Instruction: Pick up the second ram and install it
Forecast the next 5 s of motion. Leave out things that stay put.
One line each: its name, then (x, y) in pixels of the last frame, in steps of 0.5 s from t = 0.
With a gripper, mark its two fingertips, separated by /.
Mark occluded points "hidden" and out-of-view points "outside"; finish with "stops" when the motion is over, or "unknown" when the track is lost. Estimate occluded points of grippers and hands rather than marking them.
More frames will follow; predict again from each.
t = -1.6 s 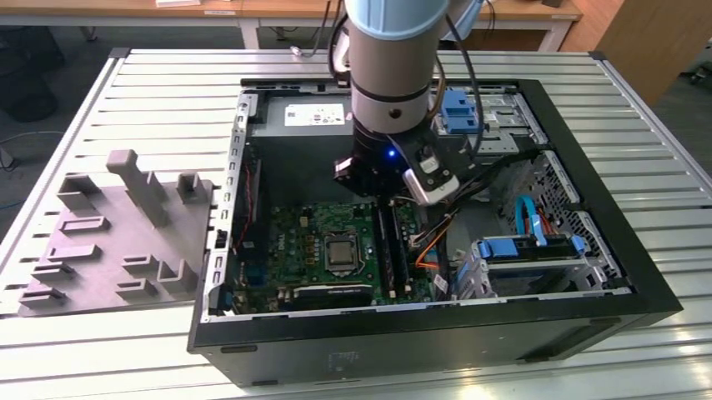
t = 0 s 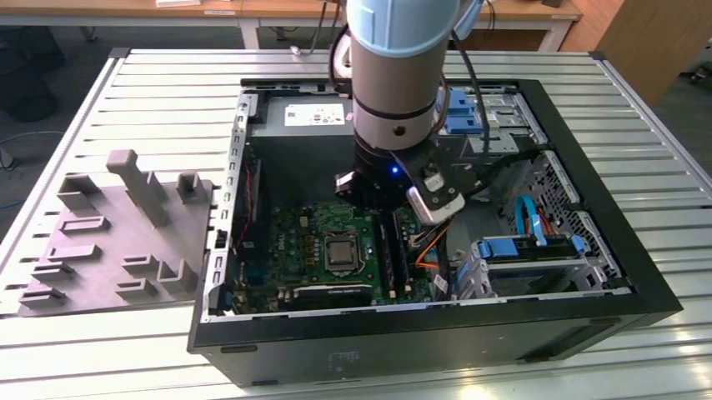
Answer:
gripper: (393, 233)/(393, 233) (394, 240)/(394, 240) (395, 247)/(395, 247) (396, 253)/(396, 253) (397, 259)/(397, 259) (398, 264)/(397, 264) (399, 269)/(398, 269) (400, 274)/(399, 274) (400, 278)/(400, 278) stops

